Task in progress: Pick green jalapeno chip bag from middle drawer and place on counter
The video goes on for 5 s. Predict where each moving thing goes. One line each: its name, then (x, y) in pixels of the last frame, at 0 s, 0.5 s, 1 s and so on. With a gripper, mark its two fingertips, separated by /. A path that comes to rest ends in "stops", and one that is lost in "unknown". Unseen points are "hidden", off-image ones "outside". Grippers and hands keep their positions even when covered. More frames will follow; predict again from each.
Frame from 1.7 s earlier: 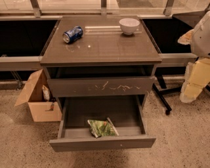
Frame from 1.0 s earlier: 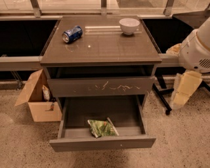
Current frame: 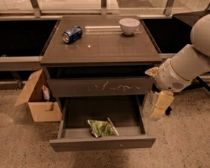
robot gripper with yellow fingers: (145, 73)/(154, 119) (132, 86)/(143, 130) (120, 98)/(133, 138) (113, 106)/(125, 143) (111, 108)/(121, 143) (110, 108)/(119, 140) (112, 107)/(118, 136) (112, 106)/(114, 135) (111, 106)/(110, 134) (109, 107)/(108, 133) (108, 108)/(105, 133)

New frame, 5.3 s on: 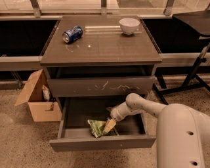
green jalapeno chip bag: (102, 128) (101, 127) (101, 125) (102, 122) (106, 120) (112, 117) (114, 115) (115, 109) (116, 103) (117, 98) (121, 89)
robot gripper with yellow fingers: (106, 109)/(103, 134) (101, 113)/(100, 131) (101, 115)/(100, 128) (102, 117)/(101, 123) (106, 115)/(105, 121) (113, 112)/(112, 119) (115, 110)/(114, 117) (116, 103)/(115, 111) (117, 96)/(116, 104) (117, 91)/(117, 99) (121, 81)/(121, 90)

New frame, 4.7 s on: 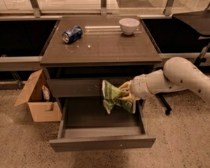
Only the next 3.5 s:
green jalapeno chip bag: (118, 97) (123, 85) (126, 75) (130, 65) (129, 48) (127, 34) (126, 29) (125, 25)
robot gripper with yellow fingers: (118, 90)/(117, 98) (123, 77)/(123, 86) (126, 67)/(126, 77) (130, 56)/(129, 66) (130, 40)/(129, 49) (128, 27)/(126, 36) (126, 21)/(125, 30) (126, 18)/(124, 26)

